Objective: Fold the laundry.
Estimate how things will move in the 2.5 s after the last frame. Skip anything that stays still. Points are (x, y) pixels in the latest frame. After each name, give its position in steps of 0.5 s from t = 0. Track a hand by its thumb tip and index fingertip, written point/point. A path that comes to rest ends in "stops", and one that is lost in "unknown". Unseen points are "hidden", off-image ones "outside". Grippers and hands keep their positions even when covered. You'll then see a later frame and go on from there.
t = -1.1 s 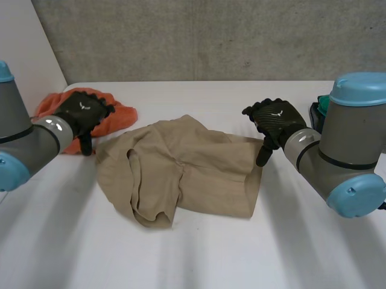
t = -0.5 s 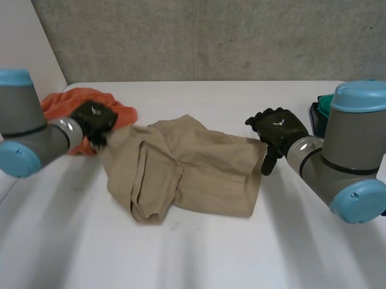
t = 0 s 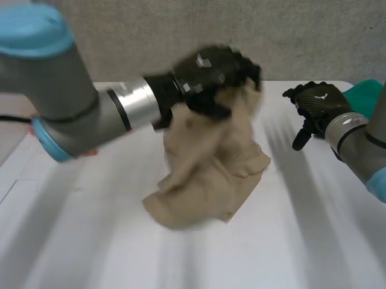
khaki shorts: (208, 161) (220, 144) (231, 126) (221, 109) (177, 179) (174, 184)
left black-gloved robot hand: (229, 113)/(258, 85) (214, 102)/(235, 73) (199, 91)/(213, 61) (177, 53)/(183, 18) (145, 110)/(151, 70) (124, 137)/(139, 85)
right black-gloved robot hand: (296, 148)/(283, 95) (302, 124)/(290, 78) (308, 99)/(297, 61) (307, 58)/(299, 18) (237, 112)/(224, 73) (265, 145)/(247, 111)

